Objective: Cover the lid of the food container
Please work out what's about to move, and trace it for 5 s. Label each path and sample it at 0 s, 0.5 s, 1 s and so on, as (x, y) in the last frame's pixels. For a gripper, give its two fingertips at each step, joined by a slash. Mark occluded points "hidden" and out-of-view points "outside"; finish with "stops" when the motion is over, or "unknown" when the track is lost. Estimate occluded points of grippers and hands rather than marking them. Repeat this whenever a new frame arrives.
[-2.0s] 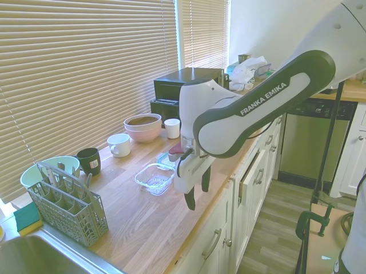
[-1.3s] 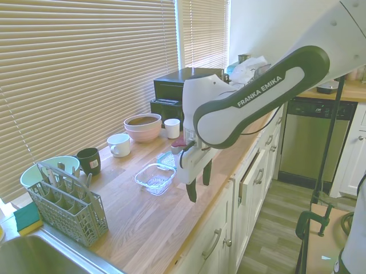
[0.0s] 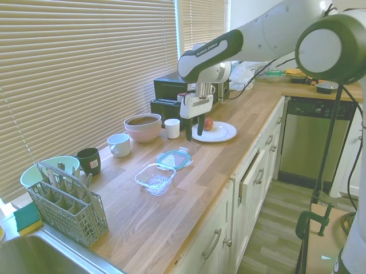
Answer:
gripper: (199, 135)/(190, 140) (192, 139)/(183, 143) (186, 143)/(177, 147) (186, 149)/(177, 153) (185, 151)/(176, 154) (184, 152)/(175, 155) (184, 153)/(175, 155) (182, 154)/(178, 155) (180, 155)/(179, 155) (178, 155)/(178, 155) (177, 143)/(177, 143)

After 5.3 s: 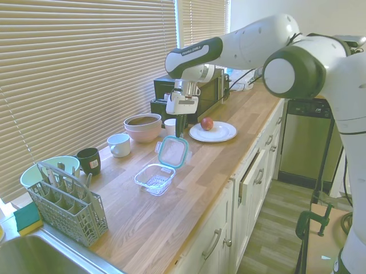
clear lid with teal rim: (173, 152) (172, 152) (171, 151) (170, 151) (167, 152) (160, 160) (159, 165) (160, 165) (160, 165) (162, 164) (165, 162)
clear glass food container: (155, 179) (155, 179) (155, 179) (155, 179) (155, 179) (155, 178) (157, 175) (159, 173) (161, 171) (163, 169) (166, 167)
gripper: (179, 136)/(179, 136) (177, 135)/(177, 135) (174, 134)/(174, 134) (171, 132)/(171, 132) (166, 136)/(166, 136) (151, 153)/(151, 153) (148, 166)/(148, 166) (146, 175)/(146, 175) (148, 170)/(148, 170) (153, 168)/(153, 168) (156, 167)/(156, 167)

